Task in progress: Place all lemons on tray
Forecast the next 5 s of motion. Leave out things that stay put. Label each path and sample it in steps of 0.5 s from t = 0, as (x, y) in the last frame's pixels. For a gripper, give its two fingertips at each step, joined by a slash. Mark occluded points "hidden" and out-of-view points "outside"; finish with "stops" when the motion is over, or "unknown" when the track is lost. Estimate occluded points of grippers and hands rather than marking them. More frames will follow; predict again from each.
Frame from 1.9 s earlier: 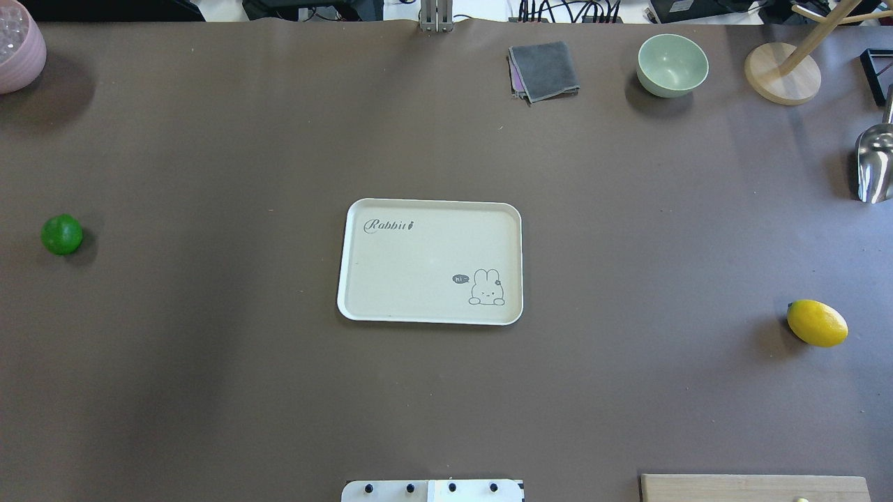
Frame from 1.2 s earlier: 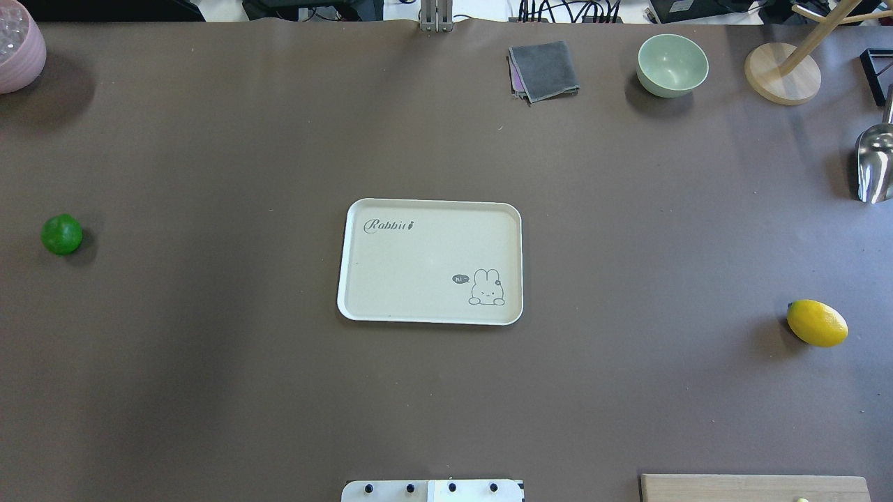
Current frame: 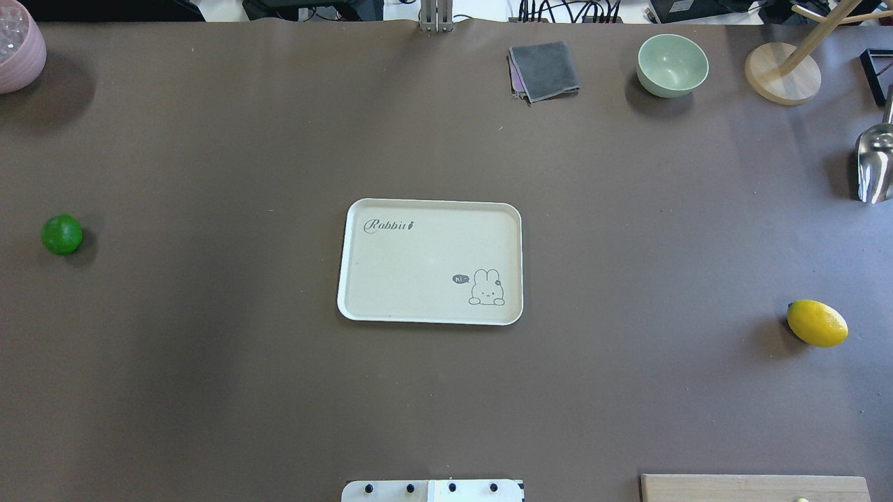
green lime: (61, 234) (61, 234) (61, 234) (61, 234) (61, 234) (61, 234) (61, 234) (63, 235) (70, 234) (106, 208) (233, 200)
robot's left gripper: outside outside outside outside/(30, 172) (9, 170)/(43, 200) (33, 199)/(69, 221) (38, 212)/(74, 231) (49, 220)/(84, 240) (65, 225)/(87, 238) (103, 201)/(123, 212) (232, 188)/(252, 192)
robot's right gripper: outside outside outside (854, 225)/outside stops

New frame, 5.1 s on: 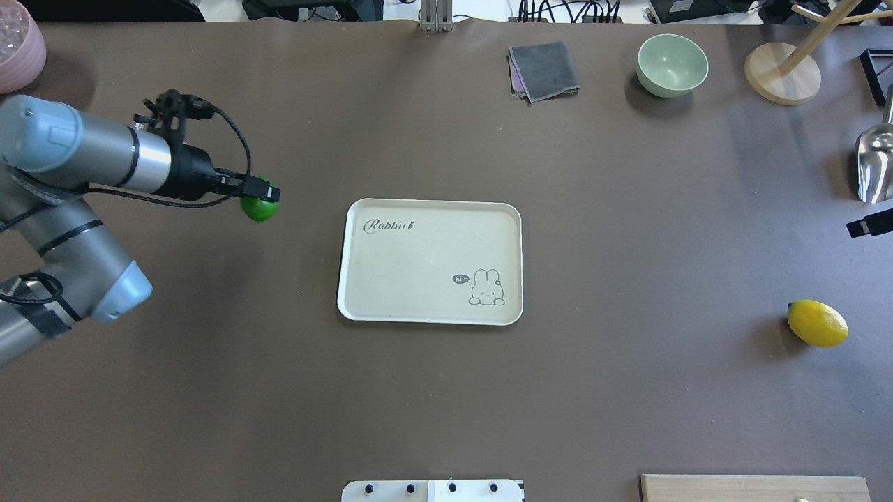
green lime: (258, 199) (351, 235) (404, 245) (400, 259) (398, 263) (401, 260) stops
yellow lemon: (818, 323) (818, 323) (818, 323) (818, 323) (818, 323) (818, 323) (817, 323) (815, 321) (807, 308) (754, 282) (663, 260)
robot's left gripper: (262, 194)/(282, 198) (368, 232)/(391, 233) (365, 231)/(406, 234) (293, 190)/(335, 201) (192, 159)/(228, 180) (184, 160)/(220, 181) (184, 160)/(220, 181) (184, 161)/(220, 182) (185, 162)/(221, 183) stops
robot's right gripper: (849, 230)/outside (849, 230)/outside (854, 231)/outside (884, 252)/outside (869, 283)/outside (827, 302)/(858, 265) (810, 319)/(842, 283) (803, 336)/(832, 300) (799, 330)/(820, 304) (744, 290)/(772, 274) (593, 260)/(627, 261)

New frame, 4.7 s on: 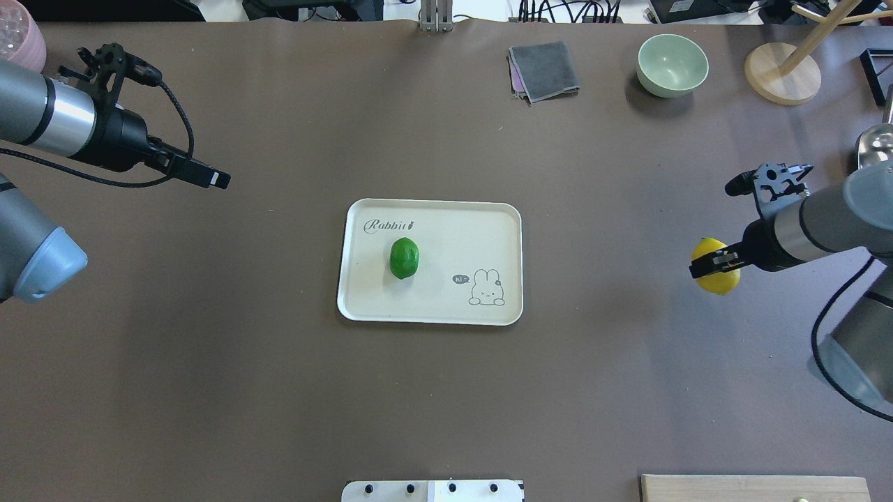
yellow lemon: (716, 266) (633, 257) (550, 247) (467, 237) stops
robot's left gripper: (190, 162)/(226, 182) (192, 163)/(228, 182) (193, 163)/(229, 183) (192, 164)/(228, 183) (186, 168)/(222, 187) (108, 127)/(146, 149) outside outside outside outside outside
robot's right gripper: (693, 272)/(724, 263) (543, 255)/(578, 259) (467, 233)/(511, 243) (499, 210)/(551, 218) (702, 208)/(756, 200) outside outside outside outside outside outside

